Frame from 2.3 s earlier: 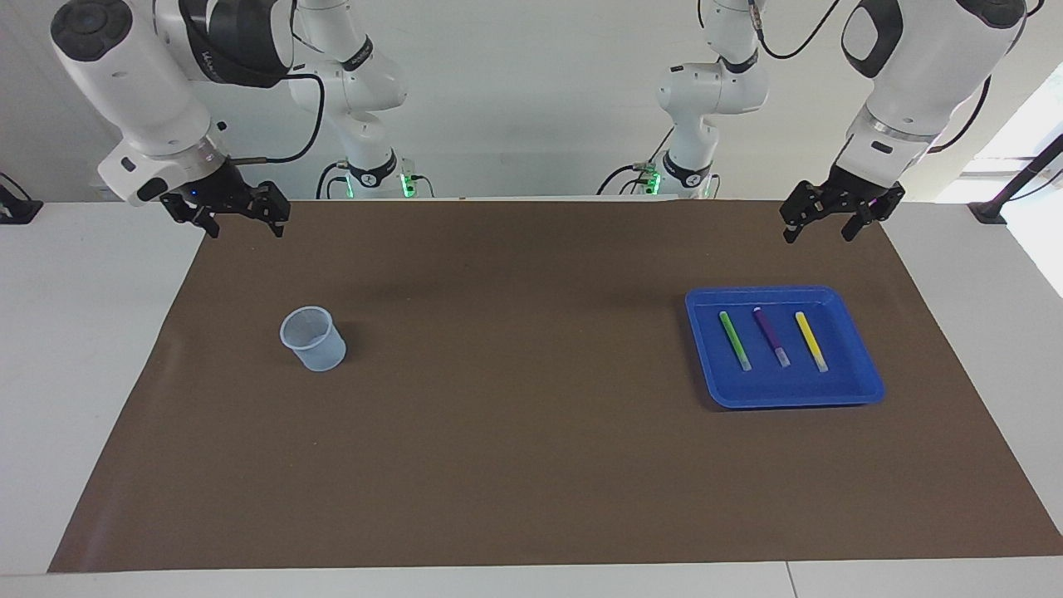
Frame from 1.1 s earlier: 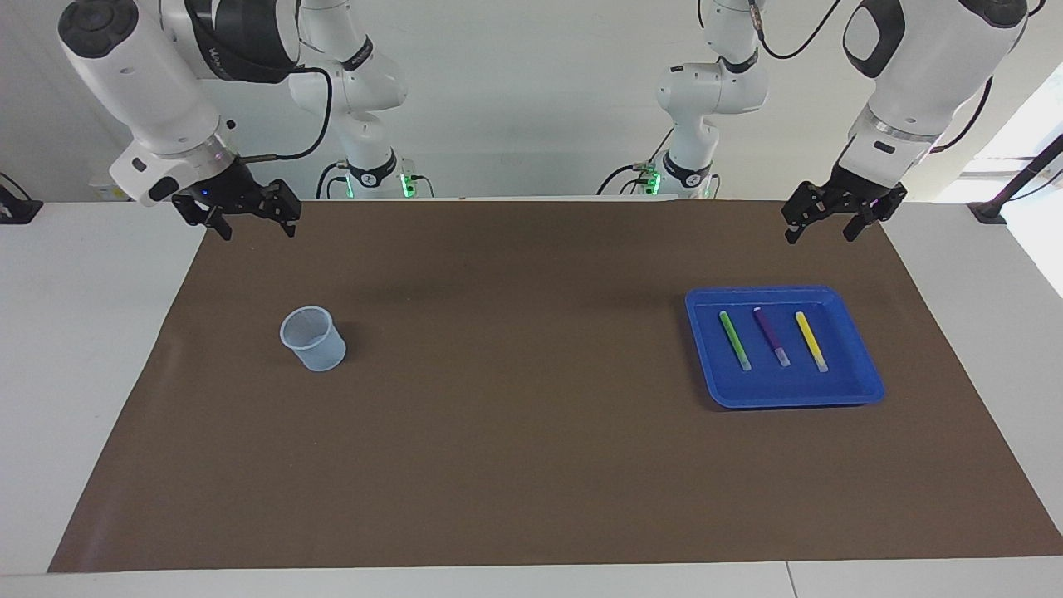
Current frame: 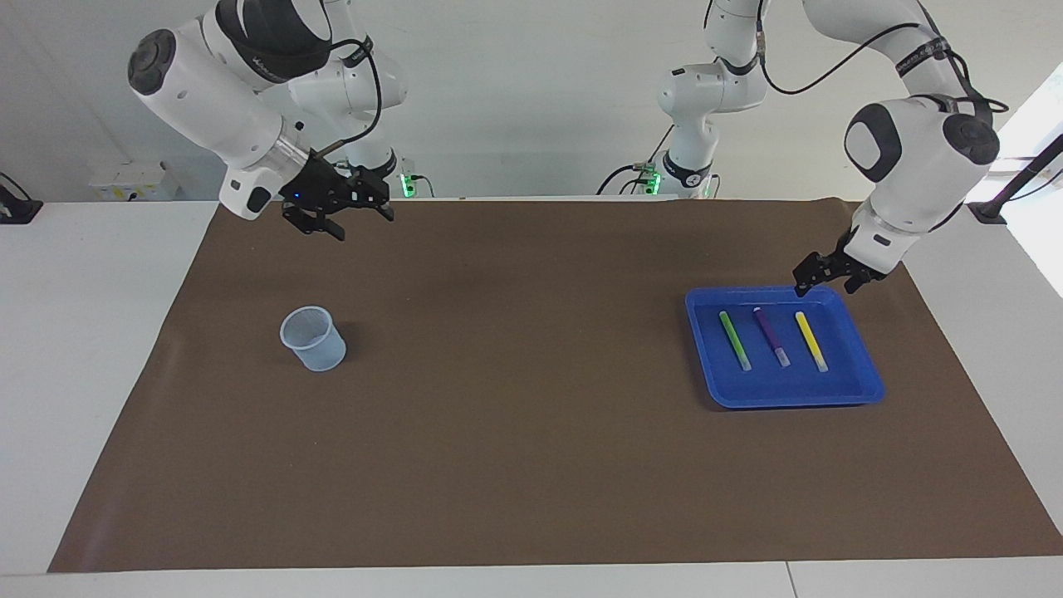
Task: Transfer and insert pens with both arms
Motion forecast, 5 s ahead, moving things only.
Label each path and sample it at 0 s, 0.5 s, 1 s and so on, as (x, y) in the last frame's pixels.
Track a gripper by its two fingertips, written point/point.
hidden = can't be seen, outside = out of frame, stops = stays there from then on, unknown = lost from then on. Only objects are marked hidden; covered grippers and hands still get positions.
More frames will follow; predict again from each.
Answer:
yellow pen: (811, 342) (811, 342) (811, 342) (811, 342) (810, 342) (809, 338) (786, 315) (696, 277) (609, 267) (578, 261) (576, 259)
robot's left gripper: (802, 291)/(848, 287) (809, 338)/(851, 333) (801, 340)/(840, 336) (794, 344)/(825, 341) (802, 348)/(818, 346) (807, 348)/(815, 347) (794, 321)/(801, 319) (694, 286)/(697, 279) (589, 279)/(589, 272) (583, 270)/(583, 263) (581, 269)/(580, 262)
robot's right gripper: (341, 235)/(387, 216) (418, 248)/(453, 231) (476, 253)/(507, 242) (472, 259)/(501, 248) (493, 252)/(525, 238) (493, 254)/(525, 239) (493, 254)/(525, 239) (504, 252)/(536, 238) (536, 248)/(568, 237) (546, 251)/(571, 242) (557, 249)/(578, 241)

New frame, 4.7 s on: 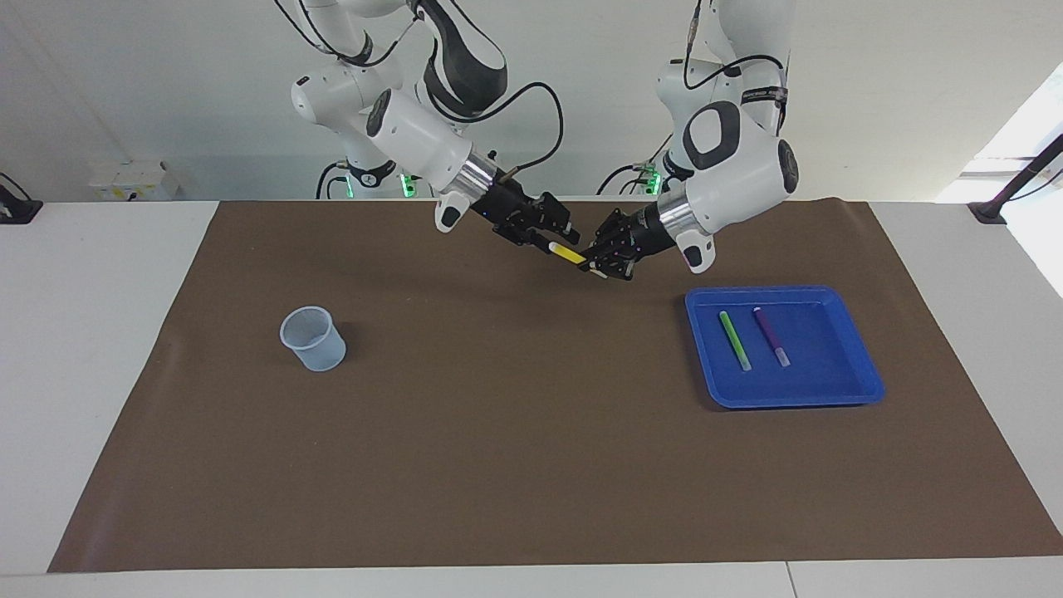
yellow pen: (576, 259) (576, 259) (576, 261) (576, 261) (535, 261) (403, 266) (306, 281) (302, 309) (304, 318) stops
robot's left gripper: (581, 269)/(581, 262) (580, 269)/(580, 261) (582, 270)/(582, 262) (582, 273)/(581, 256) (593, 284)/(590, 244) (623, 295)/(632, 265) (692, 311)/(720, 297) (750, 331)/(792, 326) (764, 351)/(803, 350) (770, 356)/(793, 356) (777, 356)/(785, 356)
robot's right gripper: (553, 249)/(577, 240) (558, 249)/(577, 243) (564, 251)/(570, 249) (565, 251)/(571, 248) (521, 254)/(529, 251) (368, 257)/(378, 253) (295, 284)/(305, 280) (290, 297)/(300, 294) (289, 304)/(299, 301) (300, 309)/(309, 306) (297, 309)/(306, 306)

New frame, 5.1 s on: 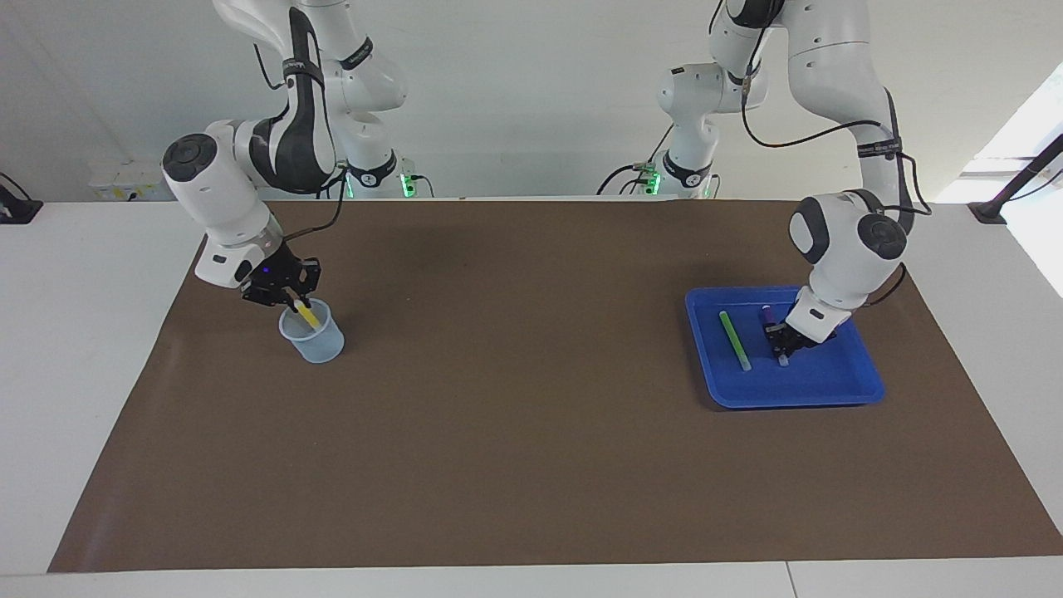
purple pen: (774, 336) (754, 309) (656, 283) (551, 271) (539, 268) (538, 267) (538, 267) (538, 267) (524, 266) (383, 266) (307, 301)
robot's left gripper: (778, 356)/(785, 355) (762, 331)/(768, 329) (668, 300)/(670, 293) (570, 289)/(571, 282) (553, 281)/(552, 273) (550, 281)/(550, 273) (551, 281)/(550, 273) (551, 281)/(550, 273) (553, 287)/(551, 267) (560, 291)/(564, 254) (611, 301)/(640, 280)
robot's right gripper: (297, 309)/(307, 306) (285, 312)/(332, 292) (363, 289)/(407, 267) (441, 260)/(478, 250) (476, 255)/(513, 244) (505, 256)/(530, 249) (508, 260)/(525, 255) (514, 260)/(521, 258) (503, 259)/(510, 258) (365, 260)/(374, 256) (301, 300)/(309, 294)

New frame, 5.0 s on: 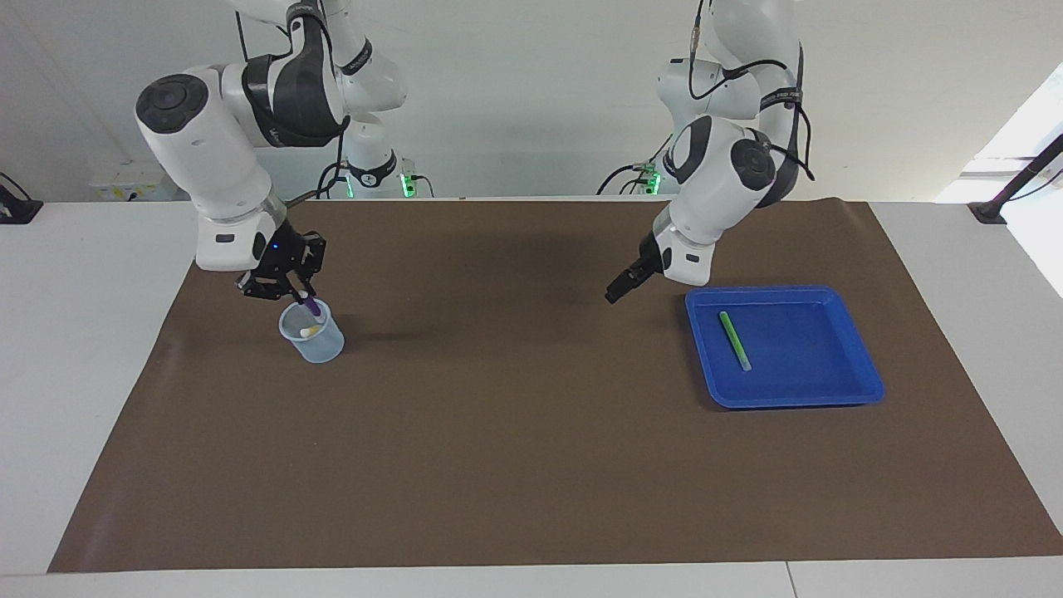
purple pen: (307, 301) (306, 313) (318, 327) (316, 335) stops
green pen: (734, 341) (734, 341) (734, 341) (734, 341) (736, 335) (719, 317) (647, 293) (560, 275) stops
robot's left gripper: (610, 301)/(638, 280) (706, 326)/(746, 316) (732, 358)/(773, 352) (735, 364)/(758, 360) (743, 363)/(750, 362) (732, 340)/(738, 337) (661, 314)/(663, 308) (567, 291)/(568, 284) stops
robot's right gripper: (301, 299)/(309, 293) (296, 307)/(304, 301) (295, 306)/(313, 292) (322, 299)/(365, 264) (432, 265)/(476, 247) (471, 253)/(511, 241) (492, 245)/(529, 240) (527, 238)/(563, 233) (522, 254)/(547, 248) stops

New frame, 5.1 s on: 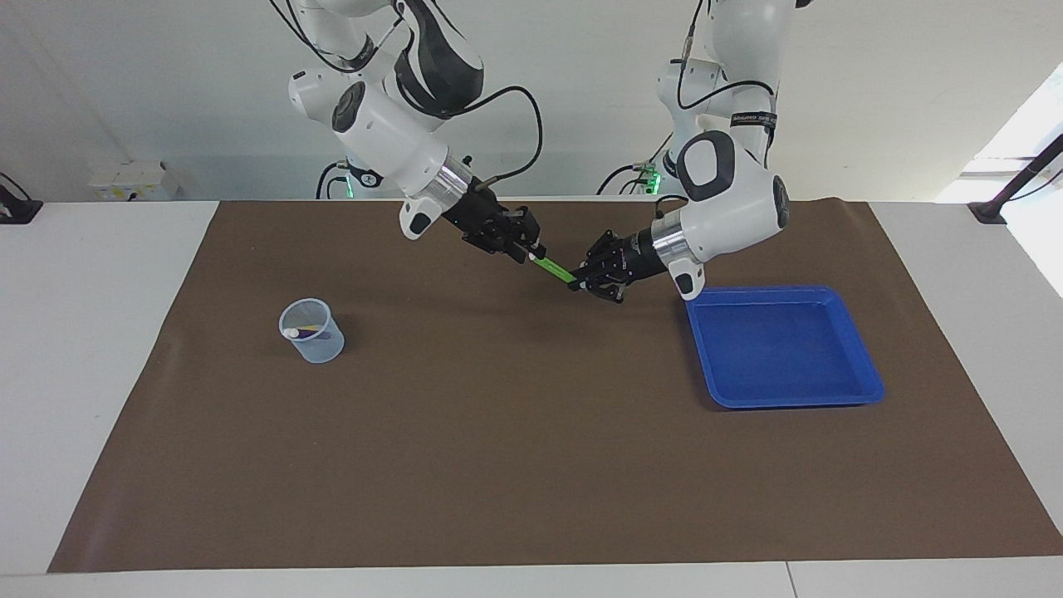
green pen: (558, 271) (558, 271) (556, 271) (489, 266) (365, 278) (307, 297) (307, 313) (317, 337) stops
robot's left gripper: (571, 289)/(571, 281) (570, 289)/(570, 281) (571, 292)/(570, 276) (579, 301)/(579, 261) (595, 307)/(604, 272) (606, 313)/(613, 278) (653, 323)/(664, 290) (726, 275)/(767, 261) (774, 208)/(831, 207) (778, 232)/(832, 229) (776, 231)/(830, 229)
robot's right gripper: (525, 259)/(543, 255) (533, 259)/(540, 257) (533, 259)/(539, 258) (477, 257)/(486, 255) (331, 274)/(341, 269) (293, 291)/(301, 285) (294, 294)/(302, 288) (278, 295)/(322, 267) (341, 273)/(390, 247) (249, 242)/(308, 227) (229, 238)/(289, 226)

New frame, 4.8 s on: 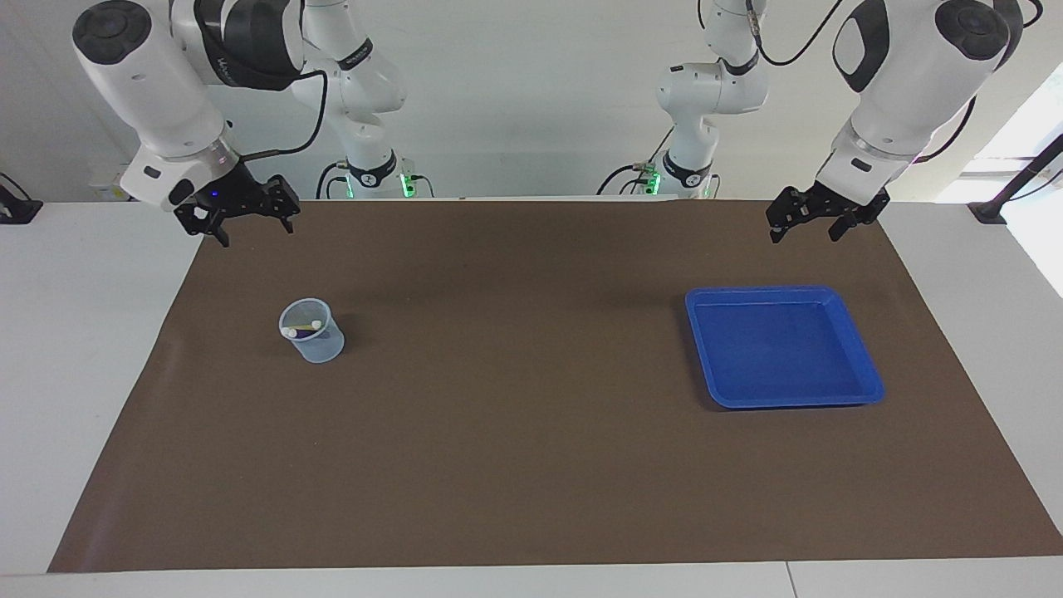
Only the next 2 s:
robot's right gripper: (229, 241)/(288, 229) (231, 224)/(290, 212) (227, 217)/(289, 207) (245, 208)/(305, 201) (259, 209)/(317, 199)

